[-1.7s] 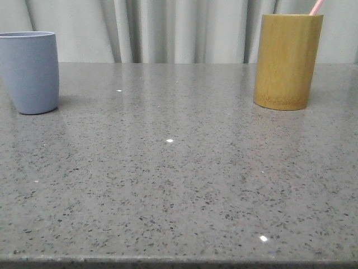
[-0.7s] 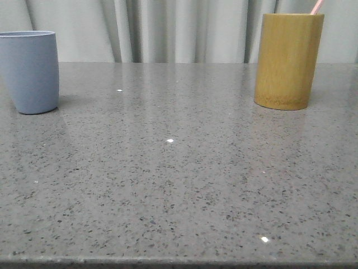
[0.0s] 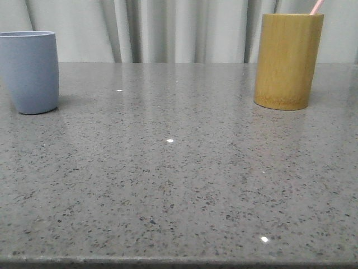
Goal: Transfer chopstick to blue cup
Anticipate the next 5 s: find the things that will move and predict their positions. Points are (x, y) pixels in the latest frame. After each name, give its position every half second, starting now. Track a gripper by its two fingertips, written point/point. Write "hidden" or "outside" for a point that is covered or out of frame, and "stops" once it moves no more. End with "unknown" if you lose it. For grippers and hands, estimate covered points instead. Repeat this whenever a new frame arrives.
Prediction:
blue cup: (30, 72) (30, 72) (30, 72) (30, 72) (30, 72) (30, 72) (30, 72) (57, 62) (101, 45) (131, 41) (139, 55)
black gripper: outside outside outside outside outside (0, 40)/(20, 36) (0, 52)/(15, 49) (27, 50)/(37, 47) (72, 34)/(79, 31) (102, 29)/(109, 27) (111, 43)/(118, 41)

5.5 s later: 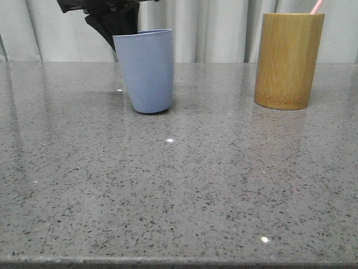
black gripper: (120, 57)/(128, 55) (117, 51)/(137, 50) (115, 46)/(146, 45) (113, 43)/(152, 43) outside outside outside outside outside outside outside

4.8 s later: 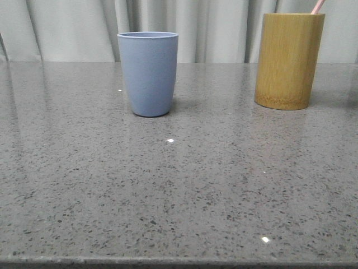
bamboo holder: (288, 61) (288, 61) (288, 61) (288, 61) (288, 61) (288, 60) (275, 60) stops
pink chopstick: (313, 13) (313, 13) (313, 13) (313, 13) (314, 13) (307, 9) (272, 2) hidden (152, 8) (161, 16) (163, 19)

